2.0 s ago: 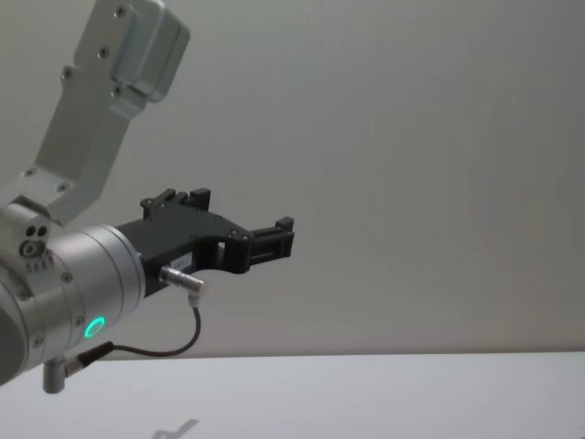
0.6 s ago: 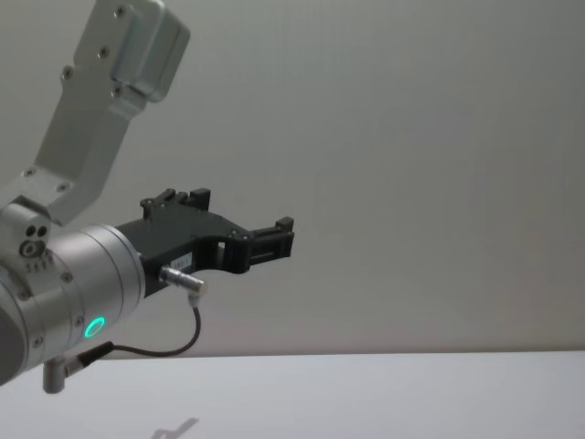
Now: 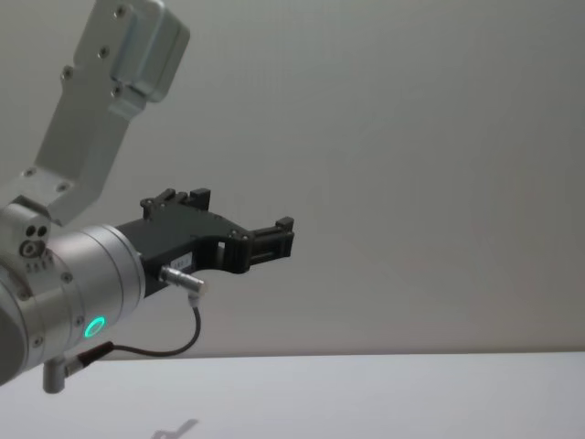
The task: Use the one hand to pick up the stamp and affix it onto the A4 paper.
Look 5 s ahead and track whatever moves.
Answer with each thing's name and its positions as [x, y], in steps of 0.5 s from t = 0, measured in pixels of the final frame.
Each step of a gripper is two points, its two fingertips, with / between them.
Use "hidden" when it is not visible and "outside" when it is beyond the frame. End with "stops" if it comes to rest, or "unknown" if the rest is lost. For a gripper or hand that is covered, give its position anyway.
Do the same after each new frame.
wooden stamp: hidden hidden hidden [555, 397] [496, 382] [473, 406] [464, 424] [460, 431] hidden hidden hidden
right gripper: outside outside outside [546, 395]/[572, 388] [483, 382]/[515, 374] [460, 408]/[492, 399] [452, 427]/[483, 416] outside outside outside outside

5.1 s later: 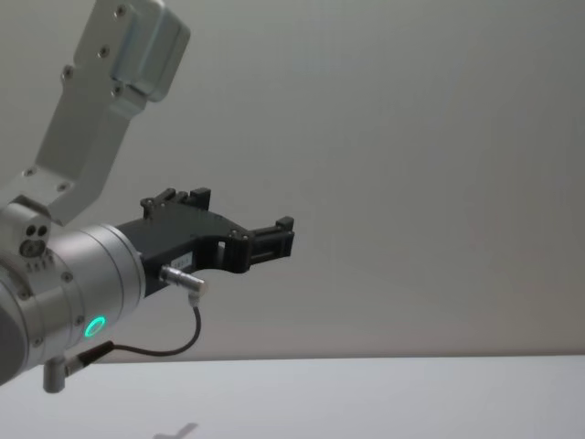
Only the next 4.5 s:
wooden stamp: hidden [476, 428] [485, 376] [551, 374] hidden hidden hidden hidden hidden hidden
right gripper: outside [463, 437]/[496, 429] [473, 372]/[505, 367] [550, 378]/[563, 371] outside outside outside outside outside outside

